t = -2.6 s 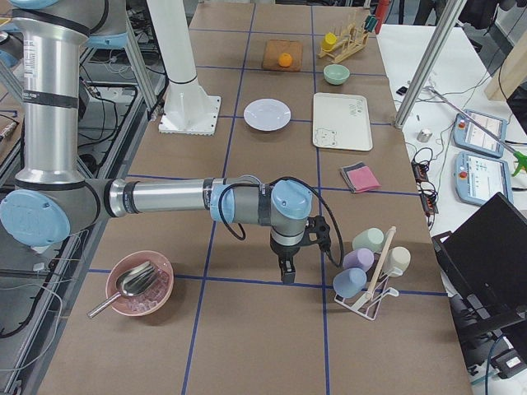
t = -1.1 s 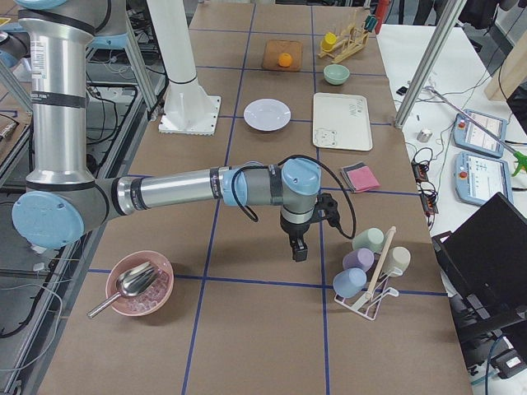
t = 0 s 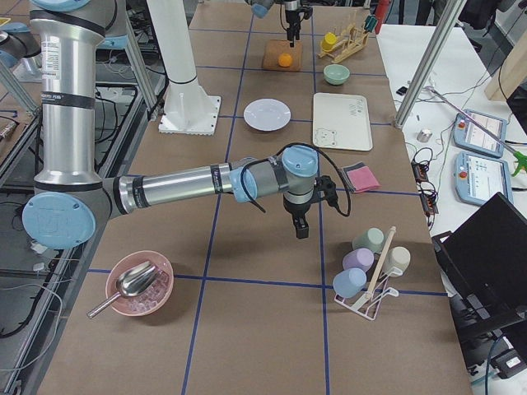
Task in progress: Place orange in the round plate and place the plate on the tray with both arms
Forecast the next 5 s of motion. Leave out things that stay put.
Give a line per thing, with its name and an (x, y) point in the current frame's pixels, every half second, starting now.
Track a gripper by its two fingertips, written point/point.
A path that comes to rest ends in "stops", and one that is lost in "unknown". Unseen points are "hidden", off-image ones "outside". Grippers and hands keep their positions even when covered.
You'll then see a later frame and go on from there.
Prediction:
orange: (285, 60) (285, 60) (285, 60) (286, 59) (286, 59) (283, 70) (280, 83) (277, 97) (269, 107) (263, 110) hidden
robot's left gripper: (298, 40)/(293, 46) (292, 49)/(286, 56) (289, 53)/(283, 61) (288, 55)/(282, 62) (288, 56)/(283, 62) (292, 58)/(288, 65) (289, 72)/(287, 79) (279, 95)/(277, 103) (271, 104)/(269, 113) (272, 100)/(269, 111) (295, 67)/(290, 77)
robot's right gripper: (292, 211)/(299, 236) (291, 211)/(299, 235) (291, 211)/(298, 236) (290, 213)/(297, 237) (289, 213)/(297, 238) (290, 211)/(297, 235) (294, 195)/(300, 218) (297, 167)/(300, 188) (294, 144)/(295, 164) (291, 125)/(291, 145) (284, 112)/(283, 131)

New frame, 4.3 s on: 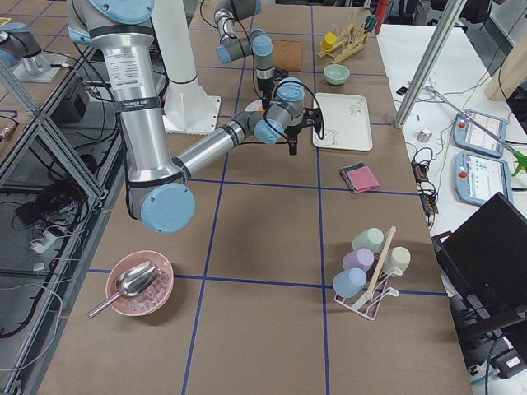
orange: (263, 110) hidden hidden (262, 115) (262, 115) (262, 115) (265, 112) (267, 109) (270, 106) (289, 100) (308, 95)
round white plate: (267, 114) (267, 114) (267, 114) (267, 114) (267, 114) (267, 114) (268, 113) (269, 112) (271, 110) (286, 102) (302, 95)
robot's left gripper: (270, 104)/(267, 115) (282, 86)/(278, 96) (309, 47)/(303, 57) (324, 9)/(316, 17) outside outside stops
robot's right gripper: (292, 134)/(293, 154) (288, 119)/(288, 138) (280, 105)/(278, 124) (272, 102)/(267, 121) (268, 114)/(262, 133) (264, 118)/(256, 136) (264, 116)/(256, 132) (265, 117)/(260, 128) (266, 119)/(265, 121) (271, 110)/(270, 112) (291, 103)/(290, 105)

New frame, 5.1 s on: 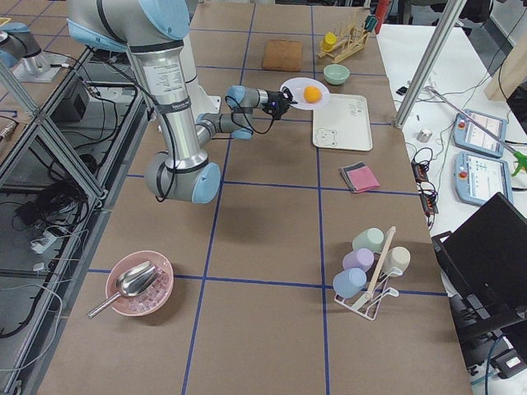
orange: (312, 94) (341, 102) (347, 106) (349, 110) stops
round white plate: (305, 93) (335, 102) (341, 108) (343, 112) stops
robot's right gripper: (297, 104)/(296, 106) (326, 111)/(325, 113) (337, 115)/(336, 117) (334, 112)/(327, 128) (332, 113)/(328, 131) (331, 131)/(333, 151) (320, 179)/(328, 201) (293, 223)/(303, 249) (276, 245)/(282, 273) (271, 250)/(275, 279) (267, 246)/(271, 275)

